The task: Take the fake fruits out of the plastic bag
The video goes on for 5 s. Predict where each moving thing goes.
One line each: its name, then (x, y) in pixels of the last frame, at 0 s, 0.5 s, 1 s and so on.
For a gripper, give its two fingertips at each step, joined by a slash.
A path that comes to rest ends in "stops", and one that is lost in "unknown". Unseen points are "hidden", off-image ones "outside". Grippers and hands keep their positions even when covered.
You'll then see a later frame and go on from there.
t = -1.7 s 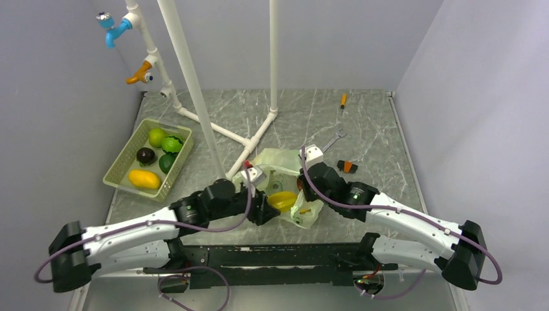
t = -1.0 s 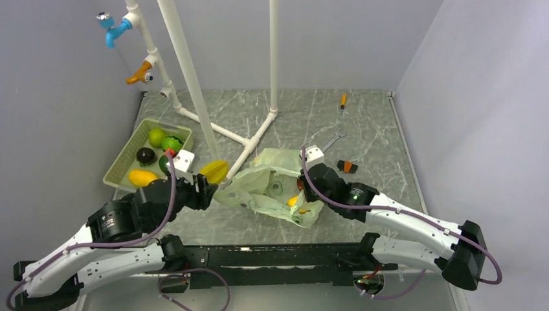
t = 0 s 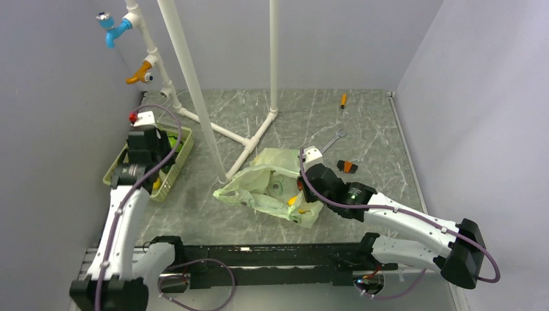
pale green plastic bag: (274, 186) (274, 187) (274, 187) (274, 187) (276, 188) (281, 189) (282, 190) (283, 192) (286, 193) (287, 190) (289, 186)
robot's left gripper: (149, 159)/(167, 155) (143, 166)/(158, 159) (139, 173)/(161, 161) (153, 172)/(176, 162) (193, 162)/(213, 164) (257, 198)/(270, 212) (277, 207)/(292, 218) (281, 205)/(294, 213) (286, 198)/(303, 213) (289, 191)/(304, 209) (286, 186)/(299, 206)
robot's right gripper: (303, 186)/(303, 186) (302, 185)/(302, 185) (303, 185)/(303, 185) (303, 184)/(303, 184) (303, 184)/(303, 184) (303, 183)/(303, 182) (305, 192)/(305, 192) (310, 206)/(310, 206) stops

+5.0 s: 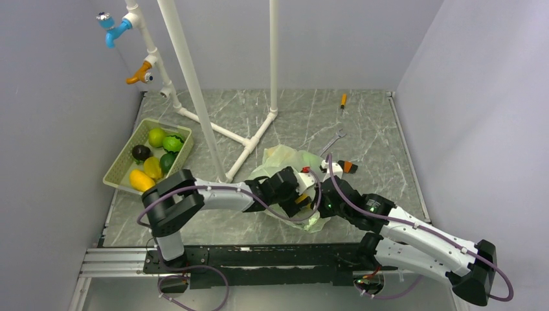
yellow mango: (300, 201) (302, 199) (292, 191) (275, 200) (226, 173) (194, 157) (164, 130) (143, 141) (135, 167) (132, 169) (131, 170)
pale green plastic bag: (289, 186) (290, 185) (289, 186) (289, 184) (284, 185) (282, 185) (281, 185) stops
robot's left gripper: (288, 186)/(300, 206) (289, 191)/(299, 206) (277, 190)/(289, 204) (266, 198)/(276, 214) (212, 173)/(232, 179) (179, 180)/(201, 179) (149, 158)/(170, 149) (137, 159)/(151, 145) (131, 174)/(142, 158) (125, 186)/(138, 164) (124, 181)/(139, 159)
robot's right gripper: (312, 206)/(312, 205) (313, 205)/(313, 205) (313, 205)/(313, 205) (313, 196)/(314, 196) (314, 195)/(314, 195) (314, 195)/(314, 195) (314, 194)/(314, 194) (311, 191)/(311, 191) (307, 190)/(307, 190) stops

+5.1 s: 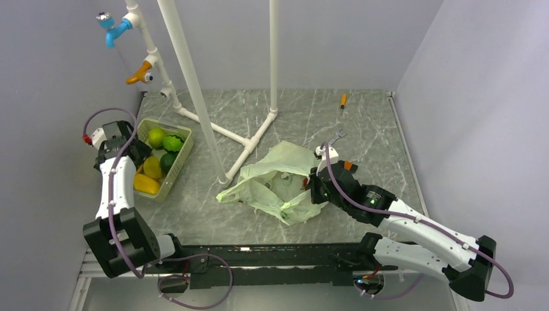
dark red fruit: (308, 183) (308, 183) (308, 183) (308, 183) (301, 194) (303, 196) (303, 198) (303, 198) hidden (298, 191) (299, 192)
pale green plastic bag: (277, 183) (277, 183) (278, 183) (278, 183) (279, 190) (280, 191) (279, 193) (284, 195) (292, 199) (288, 191) (286, 187)
robot's left gripper: (126, 177)/(143, 156) (147, 163)/(170, 149) (198, 194)/(213, 188) (222, 194)/(236, 197) (255, 200)/(270, 211) (233, 171)/(249, 187) (274, 211)/(288, 229) (270, 212)/(289, 223) (271, 204)/(290, 213) (275, 200)/(292, 208) (277, 207)/(291, 216)
robot's right gripper: (306, 187)/(306, 187) (308, 187)/(309, 187) (307, 187)/(308, 187) (306, 188)/(306, 187) (297, 201)/(297, 201) (304, 200)/(304, 200) (306, 202)/(306, 202) (303, 212)/(326, 205) (309, 239)/(326, 240) (312, 218)/(313, 218) (308, 206)/(309, 206)

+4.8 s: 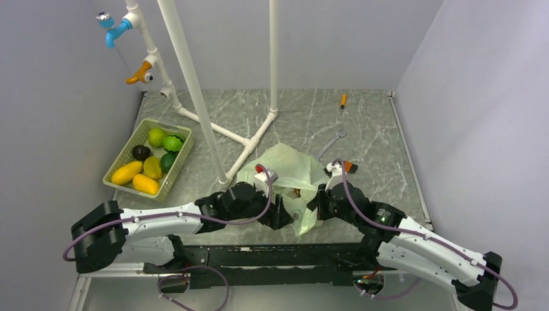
pale green plastic bag: (285, 186) (289, 188) (293, 191) (291, 193) (286, 193) (284, 196) (283, 196) (286, 195) (292, 193) (297, 195) (301, 192)
robot's left gripper: (278, 209)/(293, 219) (277, 200)/(292, 209) (287, 198)/(301, 206) (290, 200)/(303, 208) (287, 209)/(298, 216) (290, 216)/(302, 222) (288, 213)/(301, 219) (277, 213)/(291, 220) (292, 200)/(306, 209) (294, 190)/(310, 199) (304, 183)/(321, 193)
robot's right gripper: (308, 205)/(308, 205) (312, 211)/(313, 211) (314, 220)/(314, 220) (306, 218)/(328, 219) (301, 202)/(325, 197) (296, 198)/(320, 191) (292, 202)/(314, 191) (298, 200)/(301, 198) (315, 192)/(316, 191) stops

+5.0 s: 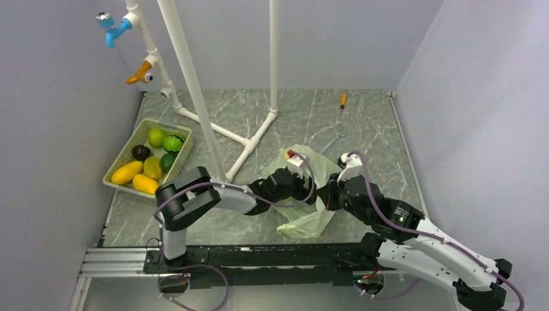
dark red fruit: hidden hidden hidden hidden hidden hidden hidden (280, 208) (269, 200) (239, 200) (204, 188)
pale green plastic bag: (301, 192) (298, 193) (296, 194) (297, 194) (298, 195) (298, 195) (297, 196) (296, 194) (295, 192) (291, 192) (290, 192)
robot's left gripper: (305, 182)/(322, 191) (308, 181)/(325, 188) (296, 187)/(314, 194) (310, 193)/(328, 203) (314, 192)/(328, 197) (293, 195)/(308, 202) (282, 192)/(297, 201) (284, 196)/(297, 206) (270, 184)/(283, 195) (230, 182)/(248, 189) (184, 175)/(206, 172)
robot's right gripper: (317, 191)/(318, 190) (310, 190)/(311, 190) (298, 192)/(298, 192) (310, 199)/(310, 199) (313, 199)/(313, 199) (311, 203)/(312, 203) (314, 210)/(315, 210) (305, 196)/(306, 196) (307, 193)/(307, 193) stops

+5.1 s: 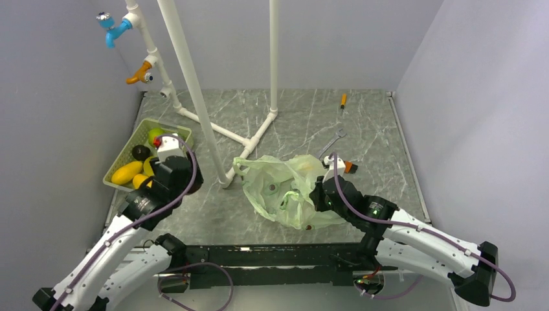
dark red fruit: (194, 183) (163, 145) (142, 148) (147, 155) stops
pale green plastic bag: (290, 192) (290, 192) (290, 192) (290, 192) (290, 192) (290, 192) (290, 192) (292, 192) (295, 191) (300, 203) (303, 204)
robot's left gripper: (175, 172)/(196, 167) (136, 131)/(158, 119) (119, 152)/(133, 136) (136, 158)/(149, 145) (137, 159)/(154, 142) (131, 144)/(151, 127) (143, 148)/(166, 132) (206, 190)/(219, 184) (261, 214)/(276, 219) (302, 230)/(317, 240) (288, 219)/(306, 230)
robot's right gripper: (311, 194)/(311, 194) (311, 194)/(311, 194) (310, 194)/(310, 194) (309, 193)/(309, 192) (306, 193)/(307, 193) (306, 193)/(306, 193) (306, 193)/(306, 193) (305, 194)/(306, 194) (307, 190)/(307, 190) (312, 206)/(328, 205) (308, 207)/(325, 205)

